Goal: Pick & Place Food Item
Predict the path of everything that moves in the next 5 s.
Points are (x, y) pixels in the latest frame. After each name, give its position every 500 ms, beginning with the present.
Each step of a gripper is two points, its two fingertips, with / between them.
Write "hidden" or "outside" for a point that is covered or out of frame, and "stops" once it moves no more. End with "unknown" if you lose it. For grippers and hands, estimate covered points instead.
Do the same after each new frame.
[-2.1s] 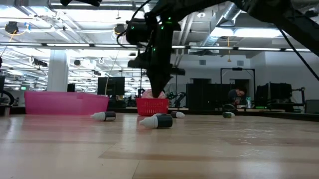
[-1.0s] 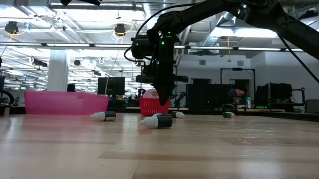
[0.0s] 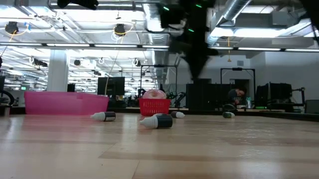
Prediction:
green bottle with white cap: (229, 115) (229, 115) (229, 115) (229, 115) (229, 115) (230, 115) (230, 114) (240, 92) (253, 63) hidden hidden
robot's left gripper: (97, 10)/(98, 6) (101, 5)/(102, 0) (110, 5)/(112, 1) (110, 6)/(113, 2) (110, 7)/(112, 3) (109, 7)/(112, 4) (110, 7)/(112, 3) (110, 7)/(112, 3) (110, 7)/(112, 3) (113, 3)/outside (113, 2)/outside
robot's right gripper: (195, 82)/(195, 82) (229, 87)/(229, 87) (224, 98)/(225, 98) (237, 98)/(236, 98) (229, 102)/(222, 101) (234, 118)/(228, 118) (230, 119)/(228, 118) (238, 100)/(237, 101) (270, 66)/(267, 68) outside outside

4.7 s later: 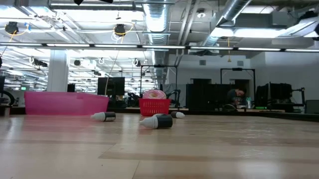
dark bottle with white cap: (104, 116) (104, 116) (104, 116) (104, 116) (104, 116) (104, 116) (104, 116) (104, 116) (123, 70) (147, 12) hidden
robot's left gripper: (113, 2)/outside (113, 2)/outside (113, 2)/outside (96, 19)/(97, 15) (85, 55)/(87, 45) (92, 98)/(96, 94) (96, 121)/(101, 119) (99, 123)/(101, 123) (124, 66)/(125, 61) (147, 5)/outside outside
robot's right gripper: outside outside outside (235, 45)/(237, 53) (213, 28)/(215, 37) (210, 21)/(212, 30) (208, 17)/(209, 26) (207, 15)/(208, 24) outside outside outside

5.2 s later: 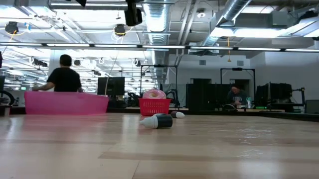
dark bottle with white cap: hidden hidden hidden hidden (213, 11) (267, 50) hidden hidden hidden hidden hidden
robot's left gripper: outside outside outside outside outside (108, 6)/outside (113, 28)/(116, 13) (111, 48)/(115, 35) (112, 43)/(114, 29) (112, 70)/(112, 61) (138, 100)/(135, 97)
robot's right gripper: outside outside outside outside outside/(194, 1) outside/(318, 60) outside outside outside outside (304, 44)/(309, 57)

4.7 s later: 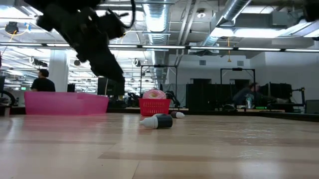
dark bottle with white cap: (159, 118) (161, 118) (163, 118) (166, 98) (171, 49) (179, 16) (183, 13) (183, 14) (189, 19) (259, 27) hidden
robot's left gripper: (124, 81)/(122, 74) (146, 107)/(143, 105) (163, 121)/(159, 120) (160, 117)/(159, 116) (170, 40)/(169, 36) (175, 20)/(174, 15) (177, 17)/(177, 13) (177, 17)/(177, 13) (169, 26)/(168, 16) (134, 29)/(131, 17) (120, 45)/(120, 34)
robot's right gripper: outside (301, 44)/(306, 57) (301, 42)/(308, 55) (286, 32)/(291, 47) outside/(225, 8) outside/(198, 3) (181, 8)/(180, 17) (181, 10)/(180, 16) (184, 17)/(184, 21) (259, 43)/(254, 48) outside

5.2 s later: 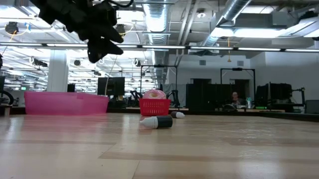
dark bottle with white cap: (157, 122) (157, 122) (157, 122) (157, 122) (157, 122) (157, 122) (161, 93) (168, 46) hidden hidden hidden
robot's left gripper: (122, 52)/(121, 42) (128, 48)/(128, 37) (127, 44)/(126, 32) (125, 68)/(120, 56) (140, 107)/(137, 102) (161, 127)/(162, 125) (164, 128)/(165, 127) (181, 61)/(182, 55) (180, 7)/outside outside outside
robot's right gripper: outside outside outside outside outside outside outside (263, 6)/(259, 18) outside outside outside

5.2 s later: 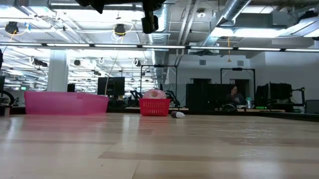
robot's left gripper: outside outside outside outside (161, 50)/(164, 36) (98, 56)/(99, 43) (111, 45)/(113, 32) (116, 47)/(118, 34) (115, 50)/(118, 38) stops
robot's right gripper: outside outside outside outside (198, 5)/(195, 9) outside outside outside outside (200, 81)/(206, 86) (168, 103)/(177, 107)

